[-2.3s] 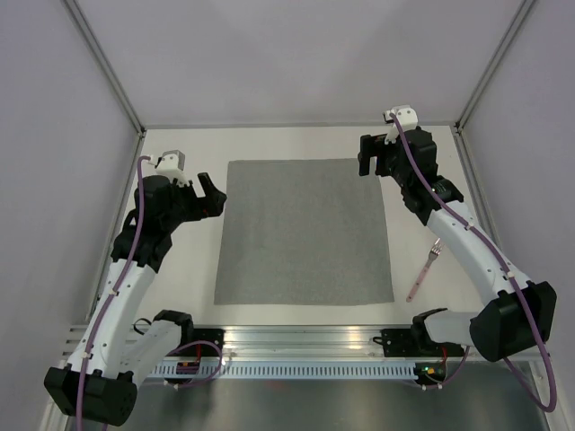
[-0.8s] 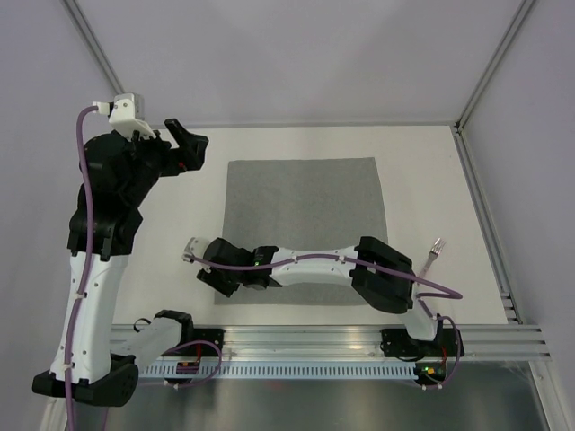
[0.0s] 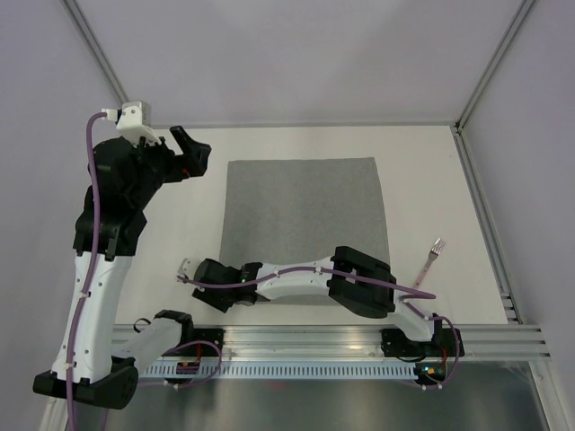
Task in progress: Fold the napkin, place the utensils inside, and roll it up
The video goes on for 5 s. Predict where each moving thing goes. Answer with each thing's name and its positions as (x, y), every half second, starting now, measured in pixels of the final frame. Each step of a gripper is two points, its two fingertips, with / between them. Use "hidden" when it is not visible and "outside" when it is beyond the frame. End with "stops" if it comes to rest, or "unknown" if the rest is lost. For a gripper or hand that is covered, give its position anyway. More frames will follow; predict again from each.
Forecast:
robot's left gripper: (175, 150)/(208, 146) (176, 152)/(208, 148) (177, 152)/(209, 148) (178, 152)/(211, 147) (181, 154)/(213, 150) (182, 156)/(213, 151) (182, 156)/(214, 151) stops
robot's right gripper: (215, 302)/(219, 293) (214, 299)/(216, 294) (214, 294)/(214, 294) (216, 292)/(216, 292) (207, 267)/(207, 267) (201, 300)/(205, 291) (209, 306)/(213, 297) (210, 304)/(212, 299) (206, 298)/(206, 298) (205, 272)/(205, 272) (257, 220)/(257, 220)

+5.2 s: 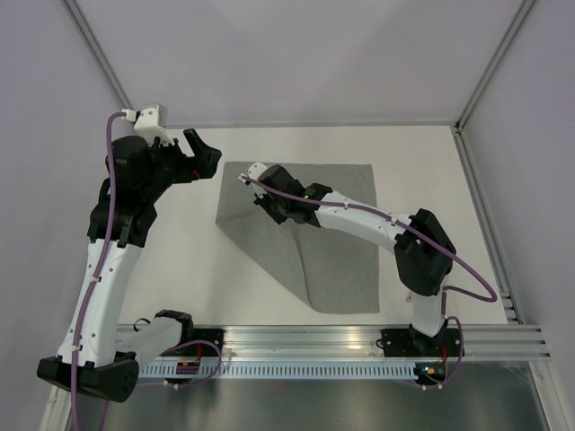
grey cloth napkin: (310, 227) (315, 221) (321, 216) (324, 214) (325, 214) (326, 213) (328, 210) (330, 209) stops
robot's right gripper: (274, 208)/(274, 208) (303, 187)/(303, 187) (326, 171)/(326, 171) (342, 163)/(342, 163) (352, 164)/(352, 164) (356, 160)/(356, 160) (363, 157)/(363, 157) (366, 156)/(366, 156) (367, 153)/(367, 153) (370, 154)/(370, 154) (375, 154)/(375, 154)

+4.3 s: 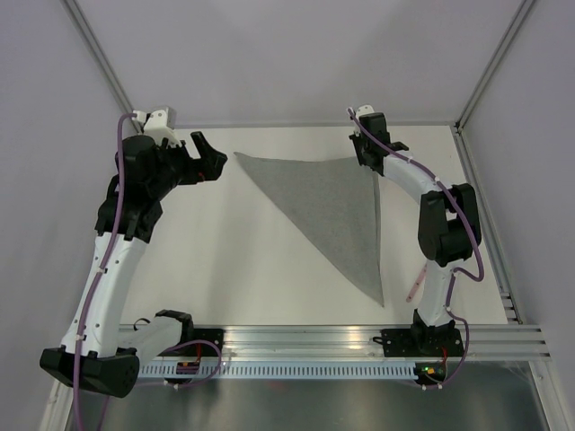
robot's left gripper: (195, 159)/(225, 156) (196, 160)/(225, 157) (196, 160)/(225, 157) (200, 165)/(229, 162) (223, 174)/(246, 168) (235, 178)/(257, 171) (238, 183)/(259, 175) (241, 179)/(261, 170) (238, 180)/(258, 171) stops
robot's right gripper: (368, 154)/(368, 154) (374, 154)/(374, 154) (377, 155)/(377, 155) (367, 161)/(383, 156) (384, 156)/(402, 151) (386, 164)/(405, 160) (403, 189)/(423, 186) (428, 208)/(449, 207) (423, 226)/(443, 225) (422, 231)/(442, 231) (422, 232)/(441, 232)

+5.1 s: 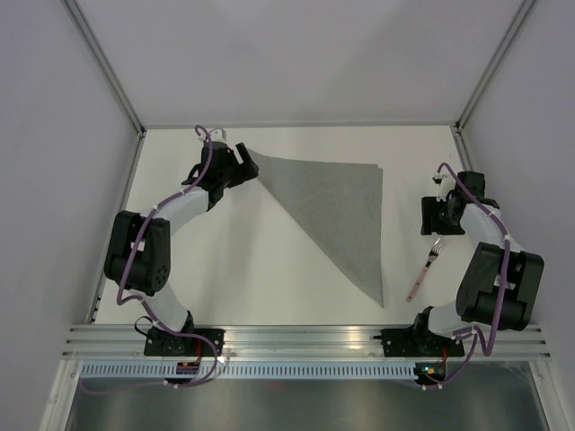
robot's right gripper: (422, 232)/(441, 232) (421, 233)/(440, 232) (419, 233)/(438, 233) (418, 234)/(437, 233) (420, 244)/(440, 240) (421, 253)/(440, 248) (422, 255)/(443, 247) (418, 263)/(438, 255) (416, 262)/(436, 254) (414, 253)/(433, 247) (421, 238)/(442, 230)

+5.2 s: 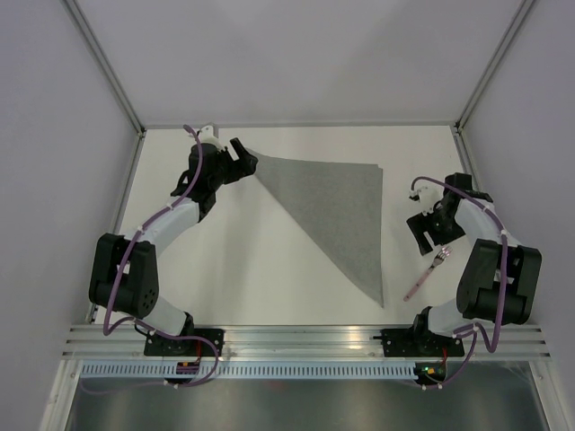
fork with pink handle: (428, 273) (428, 273) (428, 273) (433, 272) (445, 261) stops
robot's right gripper: (422, 253)/(444, 242) (418, 276)/(439, 264) (417, 273)/(439, 262) (414, 262)/(436, 254) (410, 254)/(431, 245) (427, 240)/(448, 229) (443, 271)/(463, 258) (451, 275)/(467, 263) (452, 277)/(461, 269) stops

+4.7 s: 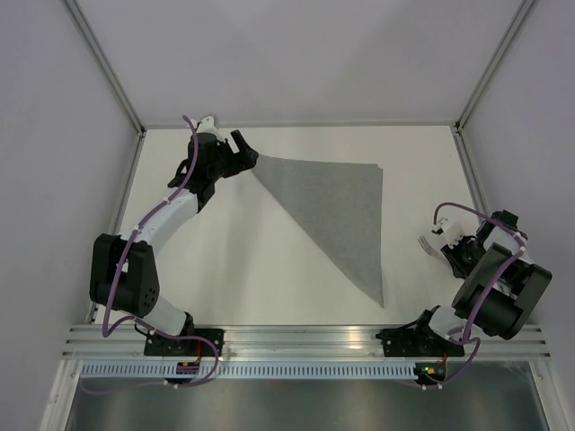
fork with pink handle: (447, 262) (447, 261) (447, 261) (447, 261) (447, 261) (447, 257) (448, 249) (447, 240) (436, 231) (428, 224) (422, 219)
robot's right gripper: (455, 275)/(458, 271) (455, 274)/(457, 272) (455, 274)/(457, 272) (455, 273)/(457, 272) (455, 272)/(456, 271) (453, 270)/(454, 269) (453, 261)/(455, 260) (450, 252)/(452, 251) (439, 242)/(441, 241) (433, 235)/(434, 234) (426, 230)/(427, 229)

